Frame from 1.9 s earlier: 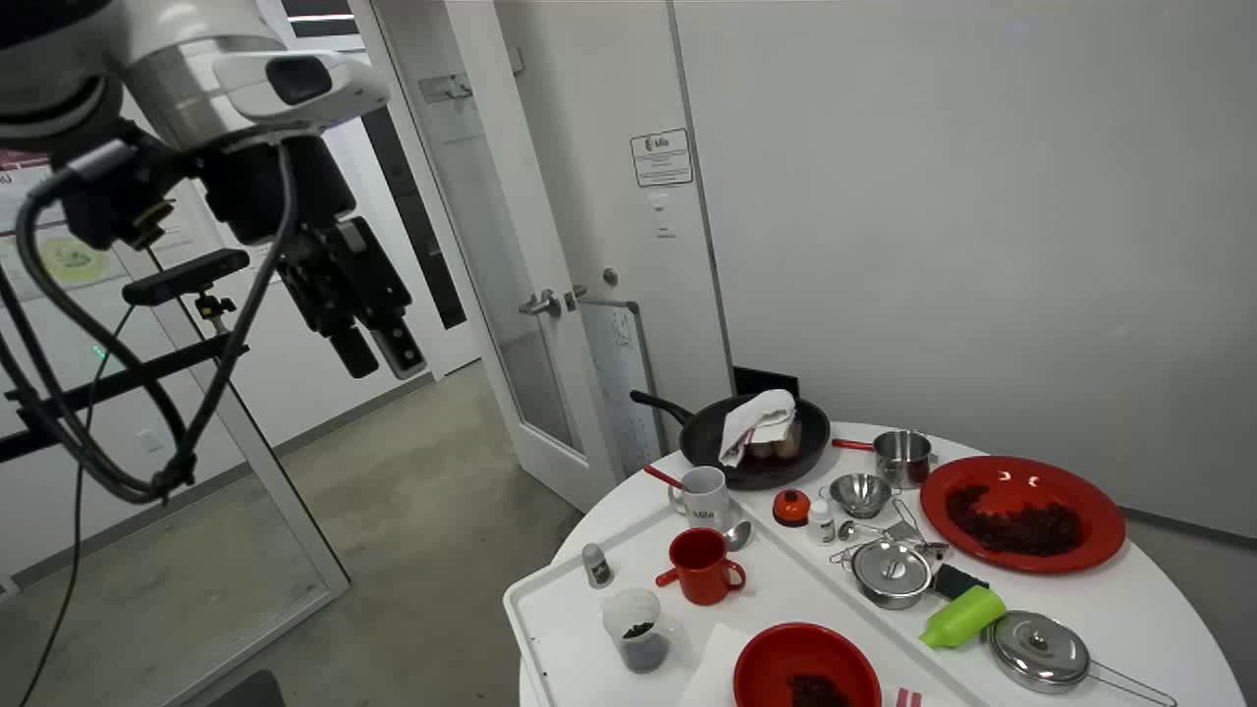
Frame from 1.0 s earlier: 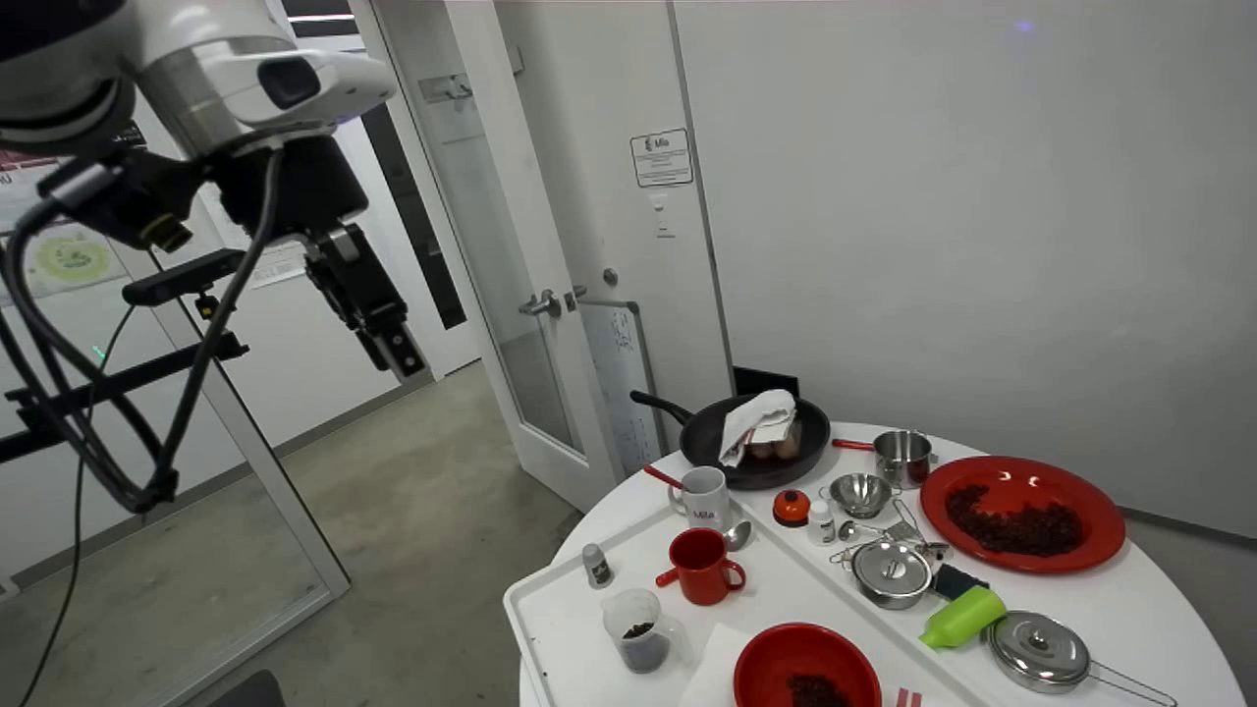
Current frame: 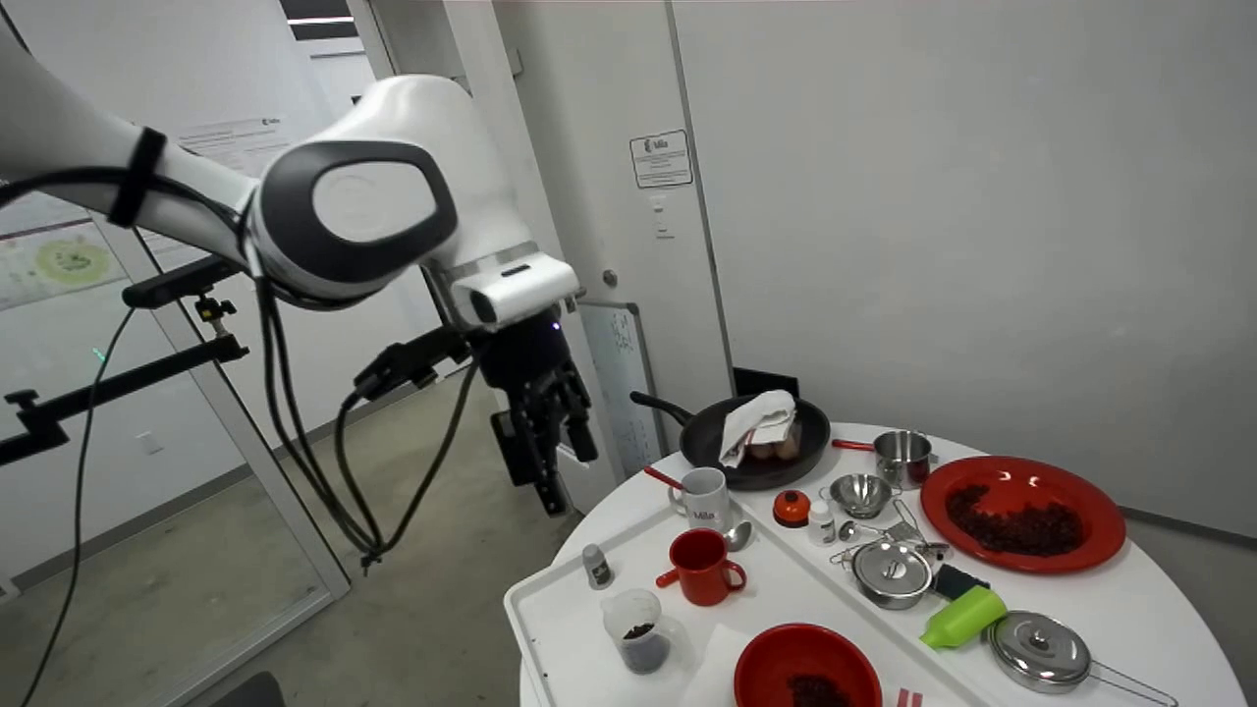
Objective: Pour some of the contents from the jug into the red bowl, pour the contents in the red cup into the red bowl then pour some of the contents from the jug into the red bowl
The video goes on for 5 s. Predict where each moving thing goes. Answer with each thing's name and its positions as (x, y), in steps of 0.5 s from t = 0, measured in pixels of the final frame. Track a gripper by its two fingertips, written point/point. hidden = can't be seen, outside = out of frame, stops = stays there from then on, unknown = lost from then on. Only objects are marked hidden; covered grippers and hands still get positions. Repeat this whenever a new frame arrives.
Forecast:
clear plastic jug: (636, 628) (636, 628) (636, 628) (636, 628) (636, 628) (636, 628) (636, 628) (630, 622) (622, 608) (615, 587) (609, 565)
gripper: (568, 508)/(592, 458) (612, 569)/(637, 520) (608, 563)/(609, 514) (610, 567)/(614, 518) (620, 587)/(642, 537) (651, 622)/(677, 574) (645, 640)/(673, 596) (643, 647)/(670, 608) (647, 629)/(655, 616) (648, 625)/(656, 612) (641, 584)/(647, 571)

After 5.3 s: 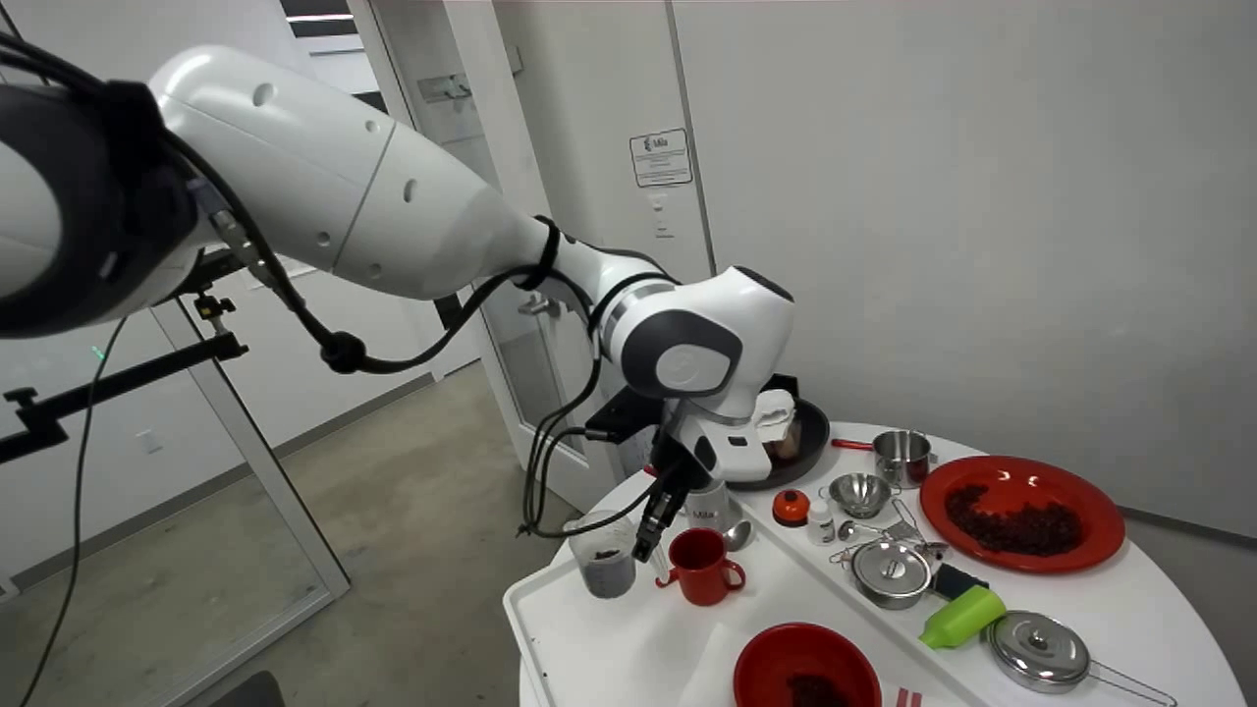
clear plastic jug: (605, 554) (645, 546) (695, 560) (743, 585) (792, 613) (814, 615) (836, 617) (853, 615) (861, 604) (870, 594) (882, 601)
gripper: (641, 562)/(648, 550) (683, 550)/(690, 537) (726, 561)/(734, 547) (767, 591)/(779, 578) (804, 594)/(818, 580) (805, 566)/(819, 552) (824, 572)/(838, 558) (830, 574)/(845, 560) (817, 577)/(830, 564) (834, 553)/(847, 539) (846, 558)/(861, 543)

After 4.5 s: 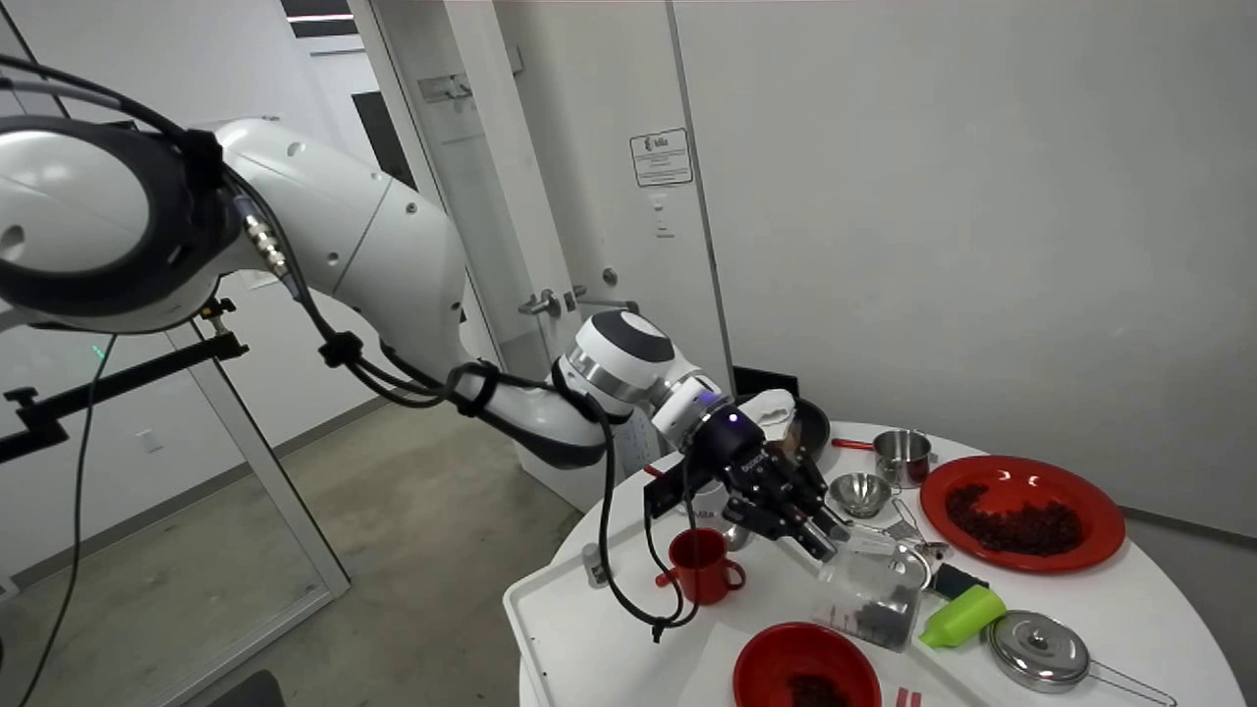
clear plastic jug: (870, 593) (883, 602) (895, 607) (905, 593) (905, 584) (888, 601) (836, 644) (773, 655) (725, 617) (652, 567) (602, 569)
gripper: (835, 552)/(848, 538) (847, 558)/(861, 544) (853, 554)/(868, 541) (857, 536)/(872, 523) (855, 525)/(870, 513) (848, 539)/(863, 528) (814, 592)/(830, 583) (764, 619)/(777, 613) (734, 576)/(746, 571) (676, 534)/(682, 529) (630, 551)/(633, 543)

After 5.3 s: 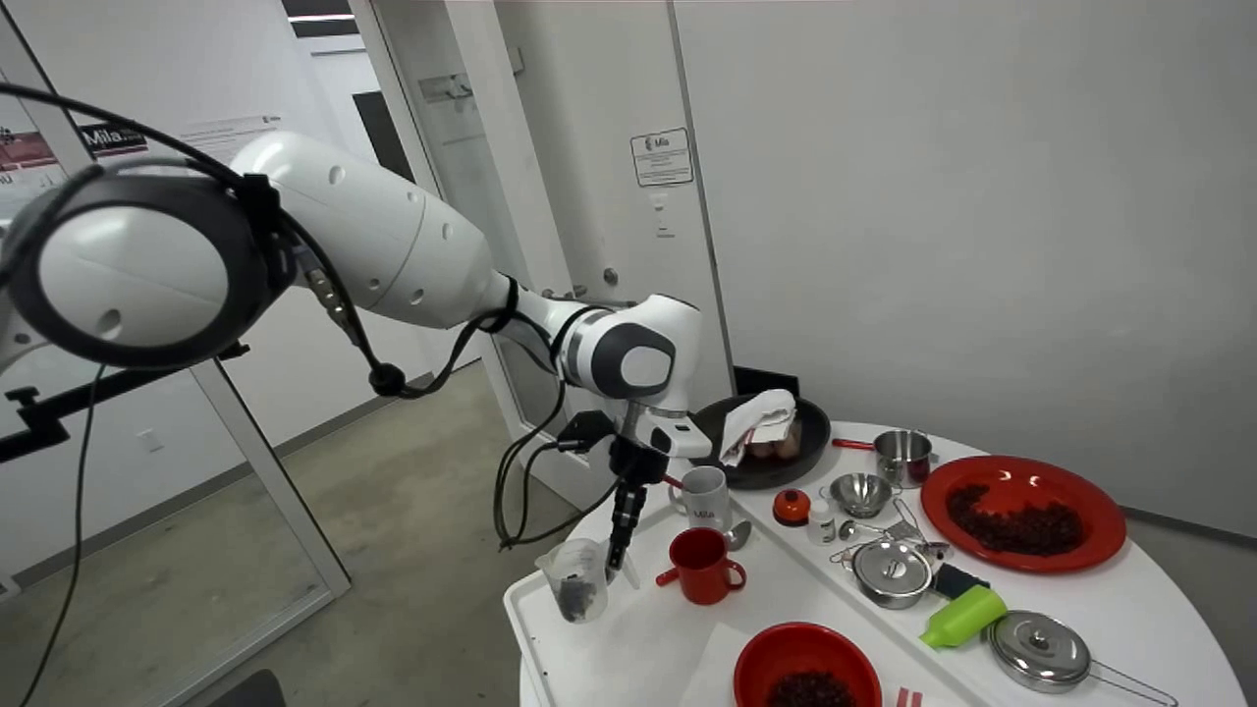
clear plastic jug: (577, 579) (584, 609) (597, 624) stops
gripper: (615, 571)/(617, 562) (620, 610)/(622, 599) (633, 620)/(636, 609) (640, 627)/(645, 612) (645, 624)/(655, 589) (674, 579)/(688, 540) (713, 541)/(731, 499) (706, 570)/(721, 530) (726, 580)/(746, 540) (722, 571)/(744, 533) (721, 586)/(744, 548)

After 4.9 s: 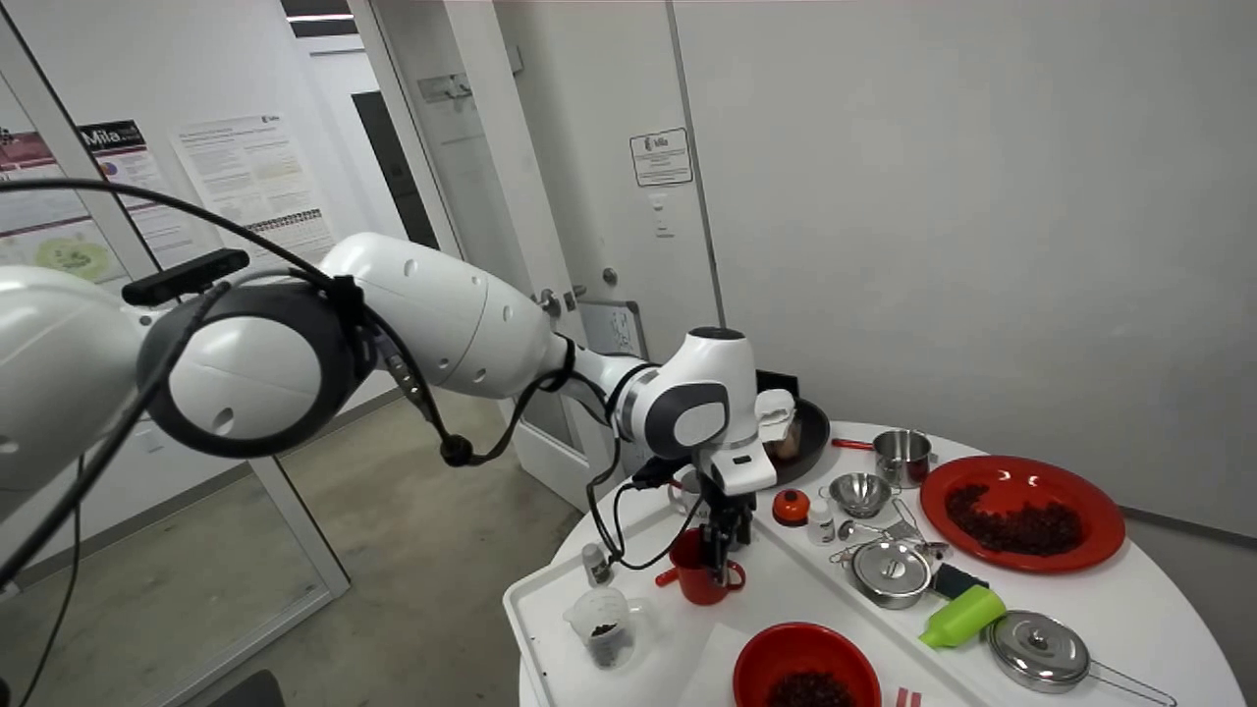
red cup: (701, 566) (701, 566) (701, 566) (697, 566) (696, 566) (694, 567) (705, 557) (720, 543) (765, 540) (809, 546) (832, 586)
gripper: (721, 584)/(744, 546) (726, 593)/(746, 557) (735, 583)/(742, 569) (734, 577)/(739, 564) (719, 589)/(730, 560) (724, 578)/(726, 571) (728, 579)/(730, 572) (750, 554)/(752, 548) (802, 529)/(805, 522) (845, 558)/(850, 551) (870, 604)/(877, 597)

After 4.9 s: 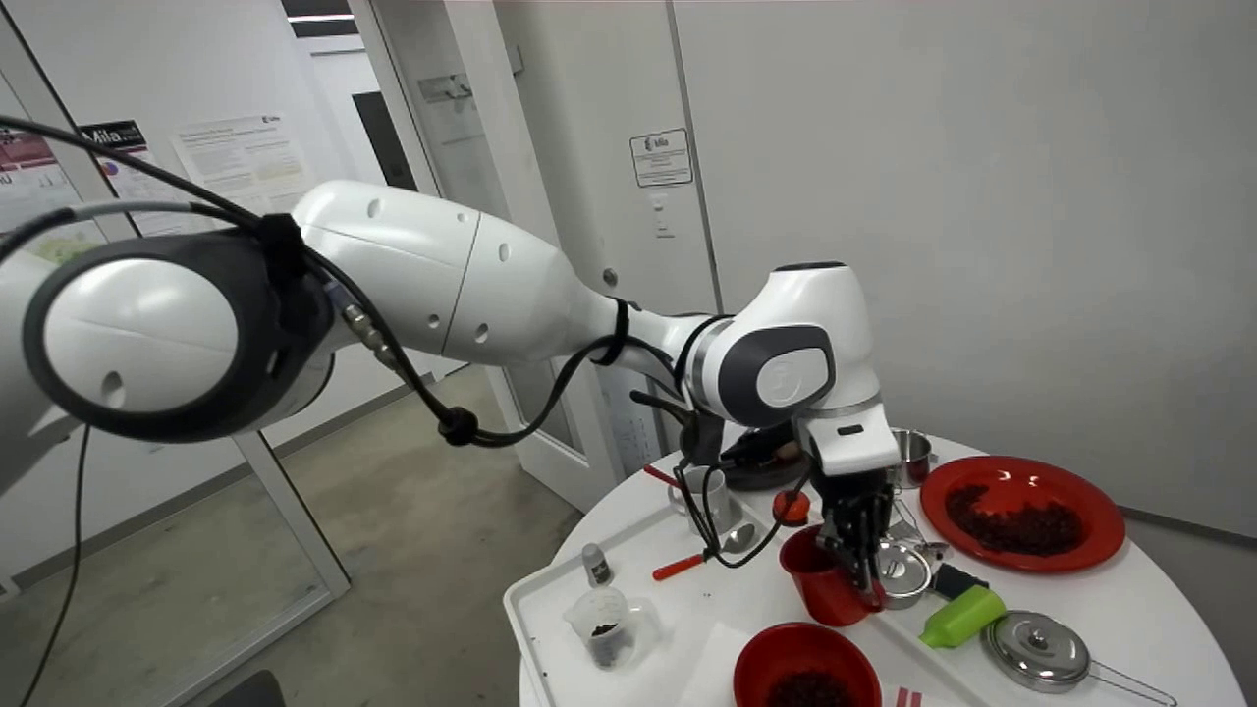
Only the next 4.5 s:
red cup: (831, 575) (835, 616) (832, 631) (828, 644) (825, 649) (829, 632) (843, 627) (856, 628) (860, 620) (864, 611)
gripper: (865, 591)/(872, 584) (867, 626)/(876, 619) (840, 625)/(850, 619) (839, 627)/(851, 622) (832, 627)/(846, 623) (820, 593)/(833, 587) (833, 577)/(845, 571) (843, 580)/(855, 574) (847, 569)/(858, 563) (843, 558)/(855, 551)

